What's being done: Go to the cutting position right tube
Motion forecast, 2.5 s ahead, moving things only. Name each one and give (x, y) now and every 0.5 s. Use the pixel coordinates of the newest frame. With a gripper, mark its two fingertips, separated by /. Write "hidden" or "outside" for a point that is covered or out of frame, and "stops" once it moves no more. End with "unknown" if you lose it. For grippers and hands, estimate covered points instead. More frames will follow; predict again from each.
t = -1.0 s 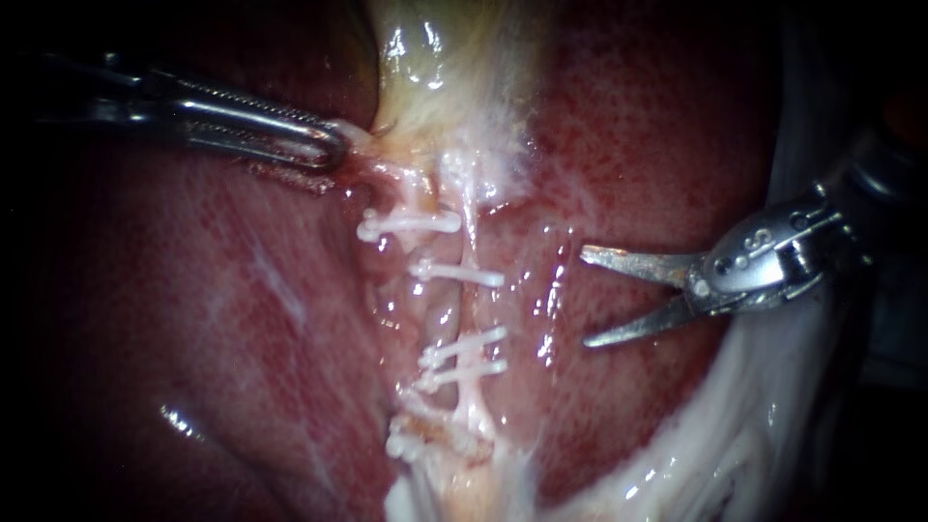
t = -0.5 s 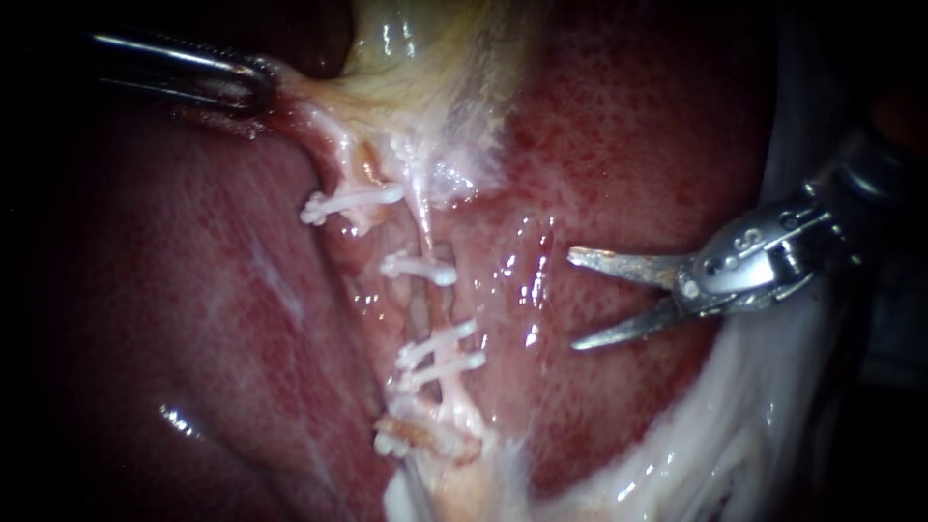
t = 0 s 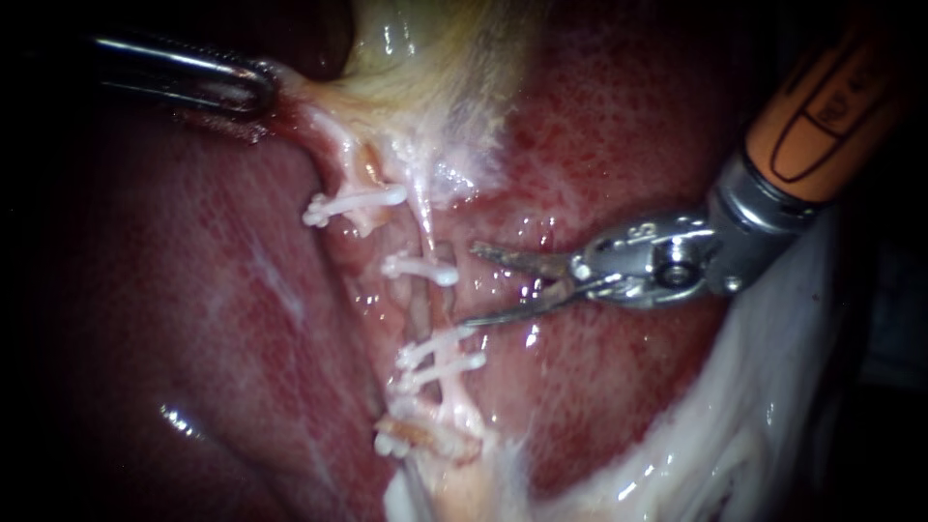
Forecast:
thin tissue tube with white clips: (439, 297) (439, 297) (438, 297) (425, 300) (422, 301) (415, 309)
right gripper: (471, 249)/(455, 323) (438, 277)/(415, 342) (411, 301)/(404, 363) (379, 312)/(390, 365) (337, 314)/(359, 363) (313, 327)/(338, 376)

